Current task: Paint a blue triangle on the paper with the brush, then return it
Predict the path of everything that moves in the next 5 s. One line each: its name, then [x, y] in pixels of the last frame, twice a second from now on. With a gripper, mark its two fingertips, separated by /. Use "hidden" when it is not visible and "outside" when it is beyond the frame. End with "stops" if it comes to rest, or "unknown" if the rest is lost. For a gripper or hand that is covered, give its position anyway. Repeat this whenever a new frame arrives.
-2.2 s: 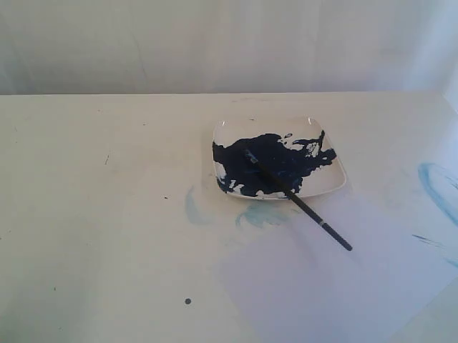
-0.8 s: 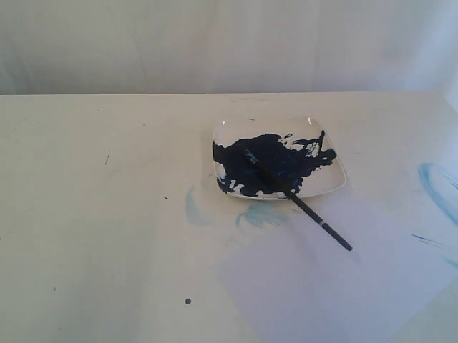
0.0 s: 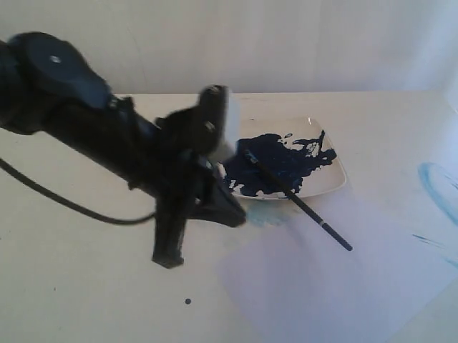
black paintbrush: [298, 199] [298, 199] [298, 199] [298, 199] [298, 199] [298, 199] [298, 199] [299, 199] [302, 198] [309, 188] [321, 111]
left gripper: [238, 225]/[245, 214] [278, 225]/[289, 217] [290, 222]/[305, 212] [284, 218]/[301, 200] [290, 215]/[308, 198] [295, 213]/[309, 200] [299, 209]/[306, 202] [302, 207]/[307, 202] [305, 205]/[309, 200] [313, 194]/[317, 189] [328, 115]/[331, 108]

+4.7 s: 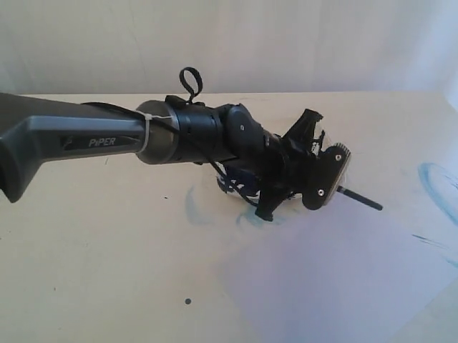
black paintbrush: [315, 178] [326, 66] [263, 50] [257, 61] [253, 68] [253, 68] [253, 70] [253, 71] [253, 63] [254, 58] [285, 60]
left gripper: [319, 184]/[323, 179] [333, 69]/[337, 61] [274, 36]/[273, 29] [265, 52]/[264, 44] [260, 60]/[258, 52] [260, 60]/[258, 52] [260, 62]/[259, 55] [260, 64]/[259, 56] [261, 53]/[259, 45] [261, 46]/[260, 38] [296, 43]/[296, 33]
right gripper: outside outside outside outside outside outside outside outside [443, 149]/[442, 130] [434, 190]/[436, 160] [439, 210]/[443, 173]

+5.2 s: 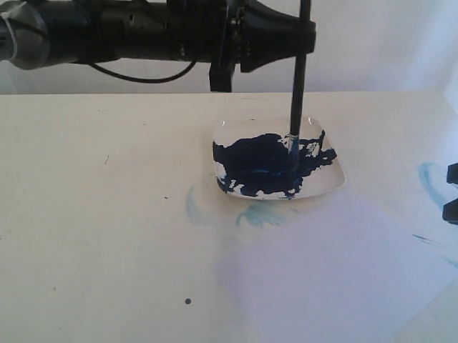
black paintbrush: [301, 61] [349, 120] [375, 131] [365, 111] [355, 90] [341, 78] [325, 68] [308, 59] [269, 64] [289, 59] [318, 57]
left gripper: [314, 41]/[313, 31] [364, 125]/[363, 110] [389, 137]/[389, 123] [380, 114]/[381, 100] [371, 90]/[372, 77] [357, 77]/[359, 65] [342, 66]/[346, 55] [327, 55]/[332, 46] [283, 65]/[293, 53] [301, 60]/[312, 46] [340, 50]/[346, 40]

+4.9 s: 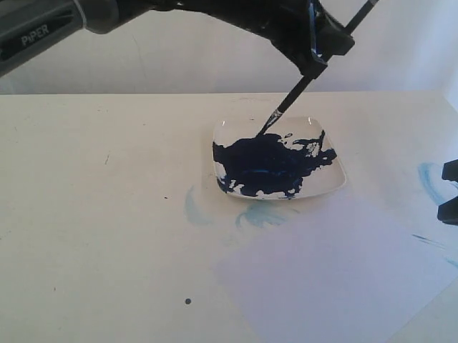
black paintbrush: [326, 59] [287, 49] [302, 44] [303, 43] [321, 42] [321, 56] [332, 63] [342, 60] [333, 71] [324, 95] [336, 126]
left gripper: [346, 50]/[352, 39] [318, 51]/[323, 42] [335, 39]/[339, 31] [341, 33]/[344, 24] [363, 29]/[366, 19] [361, 52]/[364, 43] [359, 62]/[363, 53] [356, 44]/[359, 36] [348, 62]/[349, 53] [338, 94]/[337, 83] [351, 125]/[349, 116]

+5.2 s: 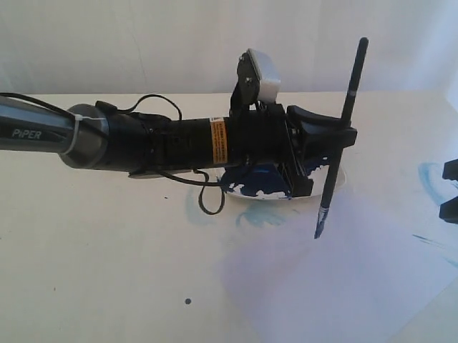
black paintbrush: [341, 138] [354, 129] [354, 143] [348, 155] [342, 150] [340, 139] [341, 141] [340, 150] [339, 156] [338, 163] [321, 182]
left gripper: [356, 138]/[354, 129] [369, 129]/[368, 121] [369, 144]/[368, 136] [364, 156]/[362, 148] [357, 149]/[356, 141] [355, 137]/[354, 129] [356, 139]/[354, 131] [355, 146]/[353, 138] [355, 152]/[353, 144] [353, 159]/[352, 151] [336, 177]/[333, 169]

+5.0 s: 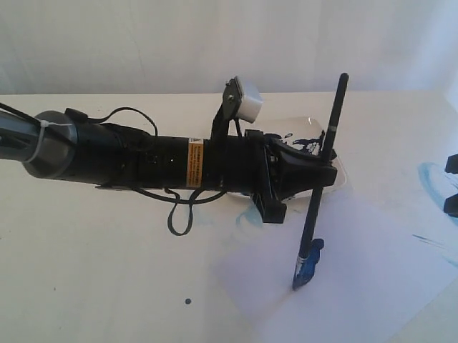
black paintbrush: [321, 182] [323, 180] [338, 185] [354, 186] [370, 187] [385, 188] [384, 187] [360, 164] [334, 147] [327, 131] [319, 114]
left gripper: [336, 177]/[333, 169] [340, 175]/[338, 167] [355, 180]/[352, 172] [371, 182]/[369, 173] [388, 182]/[386, 173] [404, 182]/[402, 174] [402, 179]/[400, 170] [375, 160]/[373, 152] [348, 141]/[347, 133] [340, 129]/[339, 120] [331, 117]/[330, 108]

